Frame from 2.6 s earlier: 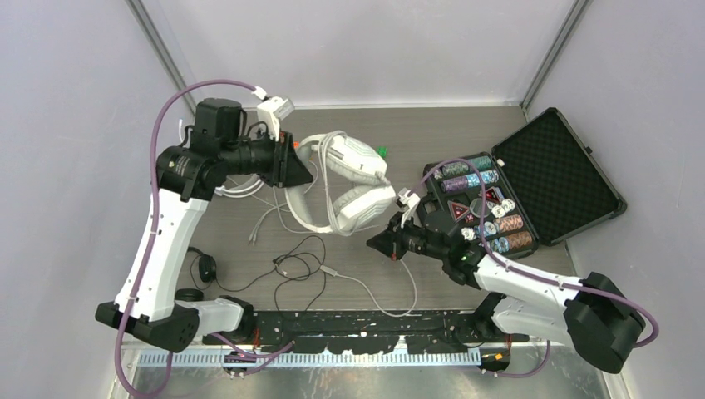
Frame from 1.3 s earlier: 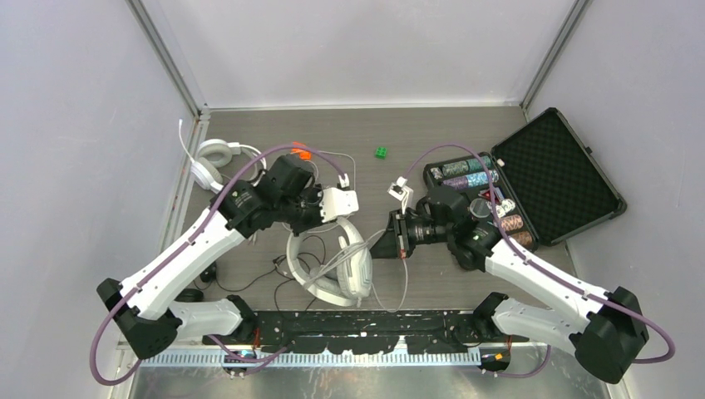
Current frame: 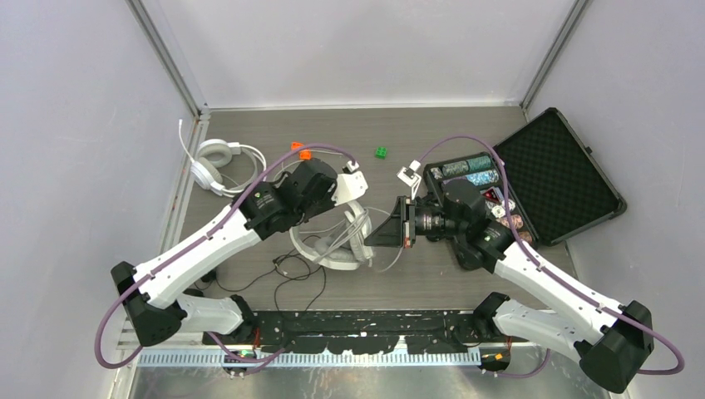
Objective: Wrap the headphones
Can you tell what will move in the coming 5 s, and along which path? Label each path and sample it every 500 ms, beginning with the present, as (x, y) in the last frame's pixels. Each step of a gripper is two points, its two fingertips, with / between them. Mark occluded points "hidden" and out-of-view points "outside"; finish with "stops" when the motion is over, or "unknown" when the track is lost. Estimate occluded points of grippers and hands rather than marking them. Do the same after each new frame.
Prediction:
white headphones with large ear cups: (332, 234) (334, 222) (338, 214) (339, 204) (339, 184) (337, 166) (332, 160) (328, 156) (324, 150) (327, 156) (335, 176)
robot's left gripper: (311, 192)/(313, 197) (306, 186)/(310, 190) (307, 183)/(312, 186) (308, 184)/(313, 187) (301, 178)/(307, 179) (292, 169)/(298, 169) (291, 169)/(297, 168) (288, 168)/(293, 167) (285, 162)/(290, 160) (300, 165)/(305, 165) (305, 178)/(310, 179)
robot's right gripper: (365, 241)/(365, 241) (363, 235)/(363, 235) (351, 246)/(351, 246) (344, 228)/(344, 228) (338, 239)/(338, 239) (346, 250)/(346, 250) (354, 258)/(354, 258) (360, 262)/(360, 262) (362, 269)/(362, 268) (367, 259)/(367, 259) (374, 241)/(374, 241)

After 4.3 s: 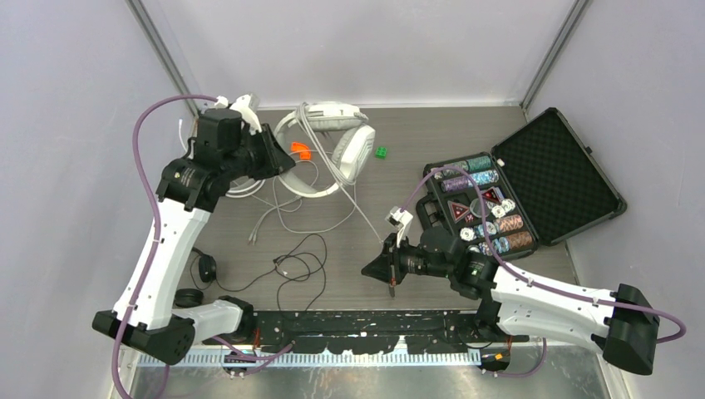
white headphones with large ear cups: (324, 148) (332, 168) (338, 196) (342, 234) (345, 258) (347, 263) (345, 265) (347, 265) (356, 267) (361, 264) (362, 256)
robot's left gripper: (288, 163)/(293, 161) (309, 174)/(313, 175) (305, 178)/(309, 181) (327, 198)/(328, 204) (343, 213)/(342, 219) (354, 216)/(353, 222) (352, 220)/(350, 226) (352, 221)/(351, 227) (367, 227)/(365, 232) (382, 221)/(375, 241) (385, 204)/(384, 234)
robot's right gripper: (363, 270)/(363, 270) (370, 244)/(370, 244) (375, 239)/(375, 239) (368, 253)/(368, 253) (369, 266)/(370, 266) (376, 275)/(376, 275) (375, 273)/(375, 274) (377, 274)/(377, 274) stops

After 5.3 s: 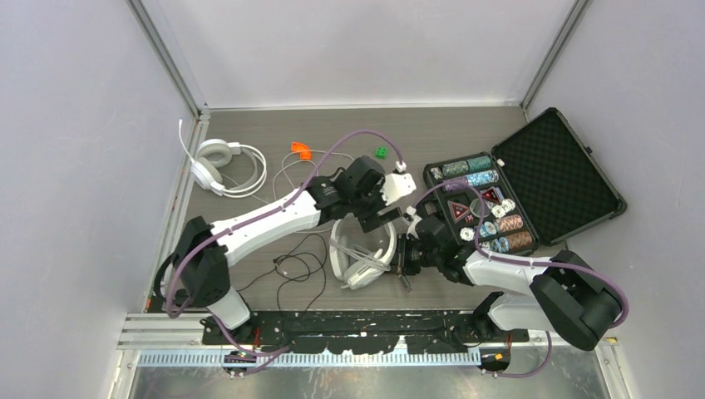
robot's left gripper: (367, 192)/(380, 221) (325, 193)/(351, 209) (320, 213)/(343, 223) (329, 220)/(346, 228) (335, 225)/(342, 228) (339, 221)/(350, 226) (336, 211)/(362, 223) (288, 180)/(322, 184) (273, 198)/(302, 198) (281, 220)/(307, 221) (252, 211)/(284, 210)
robot's right gripper: (380, 270)/(380, 270) (381, 271)/(381, 271) (381, 270)/(382, 270) (382, 271)/(383, 271) (385, 272)/(387, 273) (393, 273)/(395, 273) (399, 259)/(402, 260) (384, 238)/(397, 238) (356, 243)/(375, 235) (350, 259)/(371, 241) (345, 262)/(358, 237)

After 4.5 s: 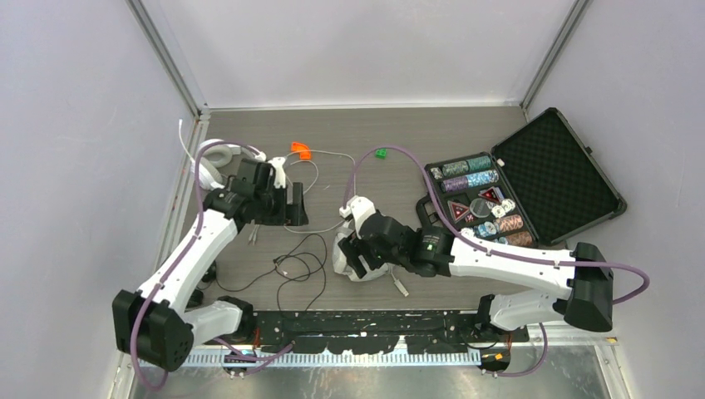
white headphones with large ear cups: (367, 247) (367, 245) (367, 244) (383, 243) (391, 244) stops
white headset with boom microphone: (226, 168) (226, 168) (226, 168) (226, 168) (226, 168) (226, 168) (226, 168) (226, 168) (225, 166) (225, 154) (247, 124)
robot's left gripper: (281, 220)/(307, 221) (251, 210)/(283, 210) (243, 209)/(276, 207) (240, 209)/(274, 207) (232, 182)/(266, 180) (245, 172)/(274, 179) (248, 170)/(267, 176) (252, 172)/(266, 177) (252, 177)/(261, 179) (245, 136)/(247, 136) (264, 107)/(265, 107)
robot's right gripper: (350, 260)/(371, 241) (344, 262)/(357, 237) (334, 248)/(349, 225) (355, 218)/(373, 201) (348, 210)/(369, 192) (369, 220)/(388, 200) (369, 223)/(388, 203) (369, 226)/(389, 208) (375, 222)/(395, 206) (375, 223)/(397, 213) (349, 198)/(373, 191)

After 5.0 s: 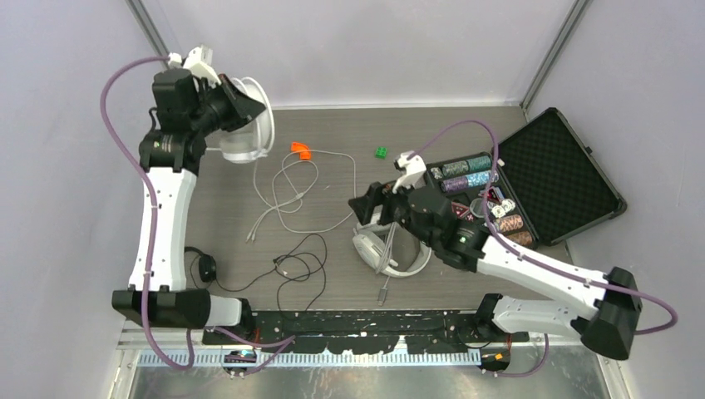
white headset with boom microphone: (246, 123) (275, 136) (292, 144) (298, 150) (301, 164) (298, 181) (304, 200) (322, 215) (318, 225) (318, 223) (319, 206)
robot's left gripper: (262, 106)/(263, 106) (281, 118)/(281, 117) (290, 119)/(290, 118) (298, 128)/(299, 127) (298, 142)/(298, 140) (305, 140)/(305, 139) (279, 145)/(297, 136) (288, 142)/(313, 161) (296, 161)/(317, 186) (314, 176)/(318, 180) (290, 162)/(293, 163)
robot's right gripper: (351, 201)/(376, 193) (315, 175)/(338, 163) (320, 184)/(340, 164) (342, 181)/(361, 156) (298, 186)/(322, 164) (314, 152)/(321, 149) (333, 149)/(335, 147) (341, 184)/(343, 182) (334, 188)/(336, 186) (331, 188)/(334, 186) (328, 178)/(351, 170)

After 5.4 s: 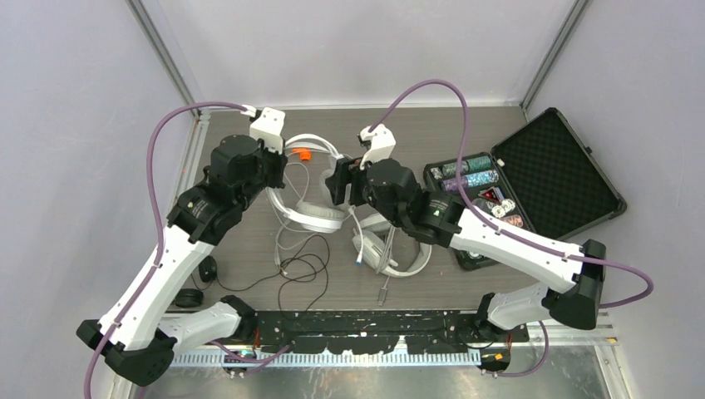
white headphones with large ear cups: (391, 244) (391, 244) (391, 244) (391, 244) (391, 244) (391, 244) (391, 244) (391, 244) (393, 233) (388, 206) (378, 183)
white headset with boom microphone: (311, 187) (312, 188) (312, 196) (312, 203) (293, 179) (274, 154) (262, 146) (262, 159) (262, 167) (265, 169) (270, 172)
robot's left gripper: (284, 157)/(287, 158) (286, 158)/(289, 159) (278, 165)/(298, 170) (275, 165)/(298, 175) (284, 177)/(286, 179) (249, 157)/(252, 158) (182, 120)/(186, 120) (208, 154)/(211, 154) (208, 158)/(211, 158) (213, 156)/(216, 156) (217, 164)/(220, 164)
robot's right gripper: (328, 181)/(354, 174) (341, 181)/(353, 178) (344, 191)/(357, 187) (345, 195)/(358, 191) (343, 196)/(356, 191) (346, 198)/(370, 190) (368, 233)/(394, 224) (370, 255)/(396, 245) (368, 248)/(382, 241) (367, 212)/(379, 205) (357, 188)/(367, 181)

